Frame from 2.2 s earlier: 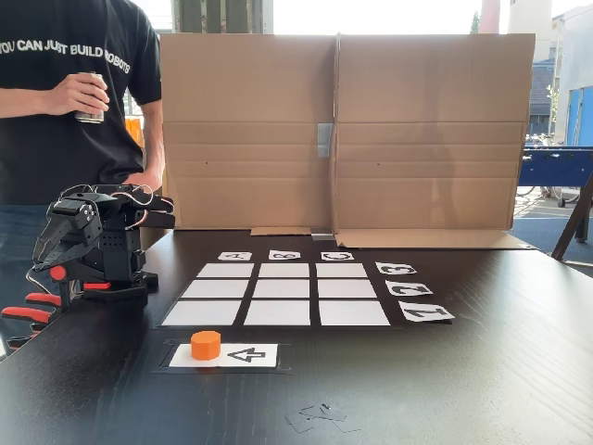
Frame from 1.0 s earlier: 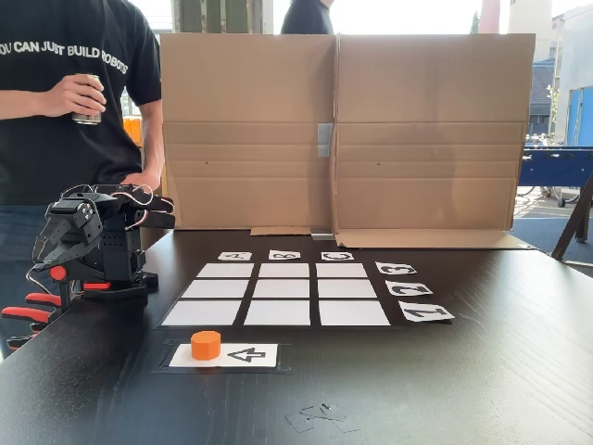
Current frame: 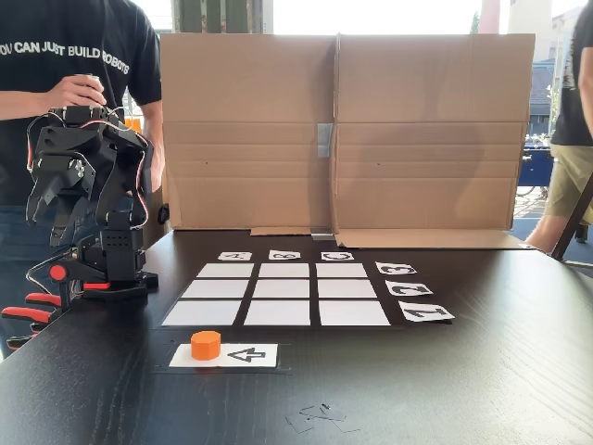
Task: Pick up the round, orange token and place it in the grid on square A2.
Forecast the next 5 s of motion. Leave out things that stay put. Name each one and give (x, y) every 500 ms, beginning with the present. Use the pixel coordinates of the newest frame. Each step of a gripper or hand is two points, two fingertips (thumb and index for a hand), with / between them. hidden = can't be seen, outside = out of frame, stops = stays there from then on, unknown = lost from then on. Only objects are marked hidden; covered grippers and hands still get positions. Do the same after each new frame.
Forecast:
orange token: (206, 345) (206, 345) (206, 345) (206, 345) (206, 345) (206, 345) (206, 345) (203, 345) (186, 335) (170, 280) (185, 248)
gripper: (52, 247)/(35, 235) (74, 238)/(61, 225) (114, 263)/(112, 257) (151, 279)/(159, 283) (172, 306)/(185, 320) (192, 323)/(212, 340) (198, 336)/(219, 358) (199, 347)/(206, 354) (188, 347)/(193, 354) (168, 288)/(177, 289) (171, 258)/(186, 255)

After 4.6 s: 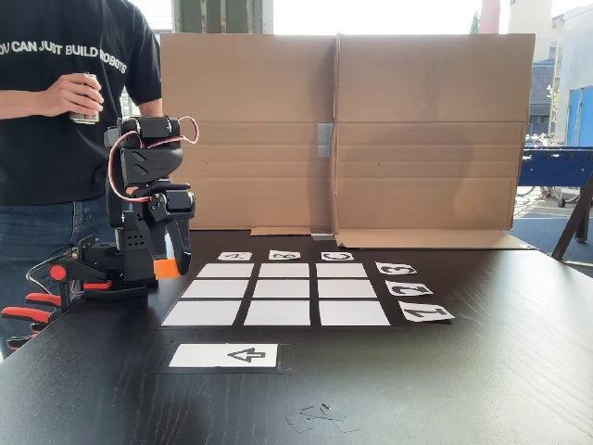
orange token: (168, 268) (190, 243) (207, 245) (216, 251) (213, 269) (211, 277) (212, 283) stops
silver drink can: (84, 98) (84, 98) (88, 98) (94, 98) (102, 97) (103, 96) (92, 93) (57, 40) (32, 1) hidden hidden
hand on the left: (90, 79)/(101, 88) (90, 79)/(101, 89) (94, 79)/(104, 89) (100, 79)/(110, 89) (108, 77)/(119, 87) (110, 77)/(120, 86) (97, 73)/(107, 83) outside outside outside outside
hand on the right: (124, 188)/(132, 200) (125, 189)/(133, 200) (125, 184)/(134, 200) (127, 181)/(136, 199) (131, 181)/(139, 198) (132, 181)/(140, 197) (129, 179)/(138, 197) (125, 178)/(133, 197) (123, 178)/(131, 196) (113, 183)/(128, 196) (100, 190)/(126, 197)
gripper: (166, 278)/(177, 278) (178, 255)/(193, 253) (204, 252)/(218, 249) (206, 261)/(217, 258) (202, 279)/(211, 275) (202, 287)/(211, 283) (200, 288)/(219, 281) (207, 280)/(247, 265) (235, 245)/(292, 210) (203, 137)/(235, 51) (44, 92)/(43, 70)

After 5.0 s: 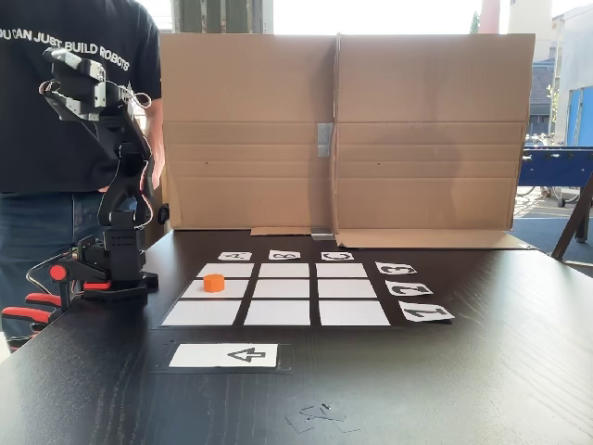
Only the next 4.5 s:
silver drink can: hidden hidden hidden (55, 20) (54, 59) (45, 64) (45, 62) (71, 59) (83, 63) (82, 64)
hand on the left: outside outside outside outside (54, 37)/(62, 45) (45, 42)/(54, 49) (44, 41)/(53, 48) (69, 37)/(78, 45) (82, 41)/(91, 49) (82, 42)/(92, 50)
hand on the right: (100, 190)/(126, 197) (112, 189)/(130, 198) (115, 186)/(129, 199) (110, 184)/(122, 199) (88, 183)/(103, 197) (73, 181)/(92, 195) (78, 182)/(94, 196) (102, 184)/(117, 198) (115, 184)/(129, 199) (110, 184)/(125, 198)
gripper: (44, 92)/(43, 70) (18, 188)/(18, 187) (33, 254)/(33, 253) (35, 269)/(35, 268) stops

